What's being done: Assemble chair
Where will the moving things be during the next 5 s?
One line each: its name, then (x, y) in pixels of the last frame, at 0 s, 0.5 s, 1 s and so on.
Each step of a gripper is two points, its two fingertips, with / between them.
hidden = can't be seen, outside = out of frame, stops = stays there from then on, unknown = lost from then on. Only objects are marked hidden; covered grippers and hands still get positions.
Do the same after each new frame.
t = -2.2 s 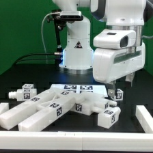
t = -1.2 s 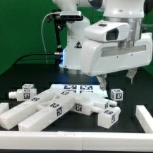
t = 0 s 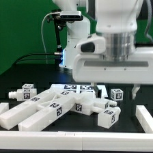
white chair leg: (109, 117) (109, 117) (113, 118) (110, 86) (105, 85) (87, 85) (83, 84) (80, 84) (76, 91) (74, 93) (74, 93)
gripper: (102, 98)/(128, 99) (98, 121)/(125, 121) (104, 121)/(121, 122) (105, 92)/(117, 91) (104, 89)/(115, 89) (83, 87)/(93, 87) (78, 88)/(88, 87) (75, 86)/(84, 85) (69, 95)/(78, 94) (68, 95)/(79, 95) (82, 83)/(102, 81)

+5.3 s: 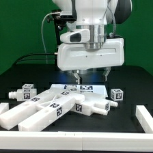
white chair seat with pegs: (92, 104) (92, 104) (92, 104) (92, 104) (92, 104) (92, 104) (95, 102) (98, 101) (100, 100) (101, 99) (104, 99)
white chair backrest: (43, 109) (43, 109) (43, 109) (43, 109) (43, 109) (43, 109) (43, 109) (44, 110) (44, 112) (44, 114) (44, 115)
gripper: (81, 84)/(101, 81) (93, 90)/(111, 86) (103, 95)/(117, 90) (97, 101)/(109, 95) (97, 107)/(109, 100) (100, 106)/(107, 102) (105, 104)/(113, 100) (97, 104)/(106, 100) (91, 103)/(102, 100) (105, 102)/(115, 99) (109, 101)/(119, 99)

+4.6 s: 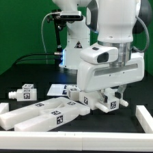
white chair seat with pegs: (102, 99) (105, 98) (107, 98) (113, 99) (113, 102) (112, 105) stops
gripper: (106, 102)/(116, 99) (110, 100)/(121, 98) (111, 100)/(122, 97) (110, 101)/(123, 100) (104, 107)/(118, 106) (104, 109)/(121, 108) (97, 98)/(123, 97) (97, 98)/(123, 97) (90, 97)/(118, 96) (85, 103)/(111, 103) (83, 109)/(109, 109)

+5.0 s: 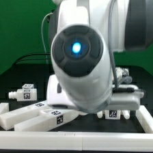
white chair seat with pegs: (112, 106) (112, 106) (112, 106) (113, 106) (113, 105) (115, 102) (116, 87) (117, 91) (119, 98) (116, 109) (116, 115)
gripper: (83, 109)/(109, 109) (84, 107)/(109, 108) (88, 112)/(112, 114) (88, 113)/(112, 115) (98, 113)/(102, 114) (100, 109)/(105, 110) (100, 82)/(105, 82) (99, 82)/(104, 82) (102, 77)/(108, 77) (98, 85)/(103, 85) (97, 94)/(102, 94)

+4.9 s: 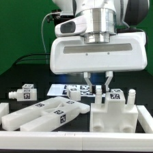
white chair seat with pegs: (114, 115) (123, 115) (123, 115) (124, 116) (125, 116) (125, 116) (125, 116) (124, 116) (120, 113) (119, 104) (117, 115)
gripper: (96, 94)/(101, 94) (105, 94)/(111, 94) (100, 94)/(120, 94) (96, 94)/(128, 92) (89, 110)/(121, 107) (87, 110)/(119, 107) (91, 119)/(122, 118) (93, 119)/(117, 118) (97, 119)/(113, 118) (92, 96)/(107, 95) (91, 112)/(106, 112)

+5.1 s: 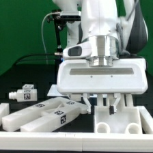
white chair seat with pegs: (117, 117) (117, 116) (117, 116) (119, 118) (122, 123) stops
gripper: (94, 114)/(109, 114) (94, 114)/(109, 114) (94, 114)/(109, 114) (97, 113)/(112, 113) (100, 113)/(117, 113) (96, 111)/(126, 111) (94, 112)/(124, 111) (86, 98)/(114, 96) (86, 98)/(115, 97) (79, 86)/(105, 84) (73, 85)/(96, 83)

